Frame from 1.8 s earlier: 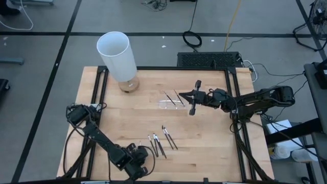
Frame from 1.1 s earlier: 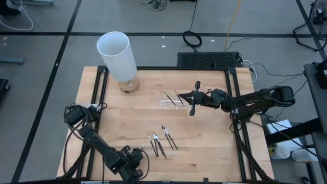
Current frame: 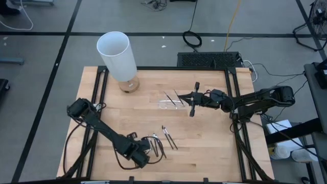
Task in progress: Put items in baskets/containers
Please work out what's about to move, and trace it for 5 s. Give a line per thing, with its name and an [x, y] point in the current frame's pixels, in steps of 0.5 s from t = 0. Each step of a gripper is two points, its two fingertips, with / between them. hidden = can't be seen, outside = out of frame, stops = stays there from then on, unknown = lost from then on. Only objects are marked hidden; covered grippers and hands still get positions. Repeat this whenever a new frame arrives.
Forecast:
black paintbrush: [159, 145] [159, 145] [159, 145] [159, 145] [159, 145] [159, 145] [160, 144] [162, 143] [165, 142] stops
black paintbrush: [161, 147] [161, 147] [161, 147] [161, 147] [161, 147] [161, 147] [162, 146] [165, 145] [168, 144] stops
robot's left gripper: [141, 150]/[142, 153] [143, 151]/[145, 156] [143, 149]/[144, 154] [144, 151]/[144, 152] [144, 151]/[144, 152] [145, 152]/[145, 152] [147, 151]/[147, 151] [150, 150]/[150, 152] [147, 147]/[149, 151] stops

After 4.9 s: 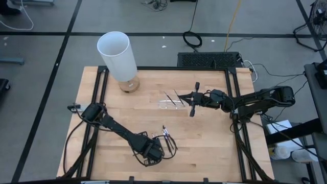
black paintbrush: [157, 145] [157, 145] [157, 145] [159, 144] hidden [161, 142] stops

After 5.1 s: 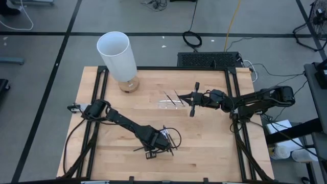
black paintbrush: [163, 142] [163, 142] [163, 142] [163, 142] [164, 141] [164, 141] [165, 141] [168, 139] [177, 137] [181, 138] [183, 139]
black paintbrush: [164, 141] [164, 141] [164, 141] [164, 141] [165, 141] [165, 141] [166, 141] [169, 139] [182, 137] [185, 138] [186, 139]
black paintbrush: [167, 141] [167, 141] [167, 141] [167, 141] [167, 141] [167, 141] [168, 141] [171, 139] [183, 139] [187, 139] [187, 140]
black paintbrush: [169, 143] [169, 143] [169, 143] [169, 143] [169, 143] [169, 143] [169, 143] [172, 142] [183, 142] [187, 142] [187, 142]
black paintbrush: [169, 137] [169, 137] [169, 137] [169, 137] [169, 137] [169, 137] [169, 137] [172, 137] [189, 136] [193, 136] [193, 136]
black paintbrush: [171, 139] [171, 139] [171, 139] [171, 139] [171, 139] [171, 139] [171, 139] [174, 139] [189, 139] [193, 139] [193, 139]
robot's left gripper: [150, 141]/[151, 145] [151, 141]/[152, 145] [149, 143]/[149, 144] [152, 143]/[152, 143] [153, 142]/[153, 142] [147, 138]/[146, 140] [154, 134]/[152, 137] [154, 135]/[153, 137] [155, 137]/[155, 137] [157, 134]/[157, 134] [164, 131]/[164, 131]

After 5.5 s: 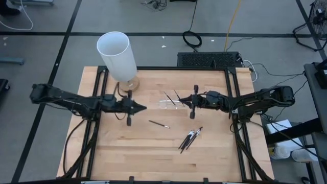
black paintbrush: [185, 140] [185, 140] [185, 140] [185, 140] [182, 140] [179, 140] [177, 139] stops
black paintbrush: [186, 140] [186, 140] [186, 140] [186, 140] [184, 139] [181, 139] [180, 138] [179, 138] stops
black paintbrush: [188, 140] [188, 140] [188, 140] [188, 140] [186, 140] [183, 139] [181, 139] stops
black paintbrush: [194, 136] [194, 136] [194, 136] [194, 136] [191, 135] [189, 134] [187, 133] [186, 134] stops
robot's left gripper: [147, 108]/[147, 108] [143, 100]/[143, 100] stops
robot's right gripper: [178, 99]/[178, 99] [181, 113]/[181, 113] [204, 139]/[204, 139] [204, 135]/[204, 135] [196, 130]/[196, 130] [186, 121]/[186, 121] [184, 124]/[184, 124] [181, 128]/[181, 128] [181, 123]/[181, 123] [186, 127]/[186, 127] [183, 135]/[185, 129]

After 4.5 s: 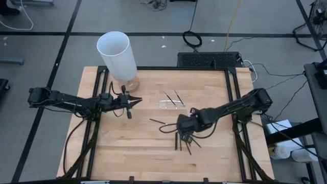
black paintbrush: [192, 139] [192, 139] [192, 139] [192, 139] [192, 139] [192, 139] [194, 136] [195, 133] [182, 122] [169, 99] [172, 94]
robot's right gripper: [186, 127]/[186, 127] [183, 135]/[185, 129] [185, 135]/[188, 131] [185, 137]/[188, 133] [187, 138]/[190, 134] [188, 138]/[190, 134] [192, 134]/[192, 134] [190, 132]/[190, 132] [180, 123]/[180, 123] [167, 97]/[167, 97] [170, 90]/[170, 90]

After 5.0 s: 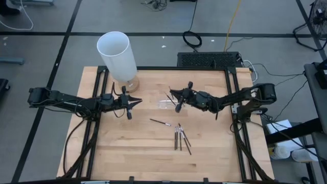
black paintbrush: [172, 94] [170, 99] stops
robot's right gripper: [170, 90]/[170, 90] [167, 97]/[167, 97] [166, 98]/[166, 98] [167, 98]/[167, 98] [167, 97]/[168, 96] [164, 98]/[165, 96] [171, 128]/[171, 126] [183, 138]/[183, 136] [184, 137]/[185, 135] [188, 135]/[189, 133] [190, 132]/[190, 130]

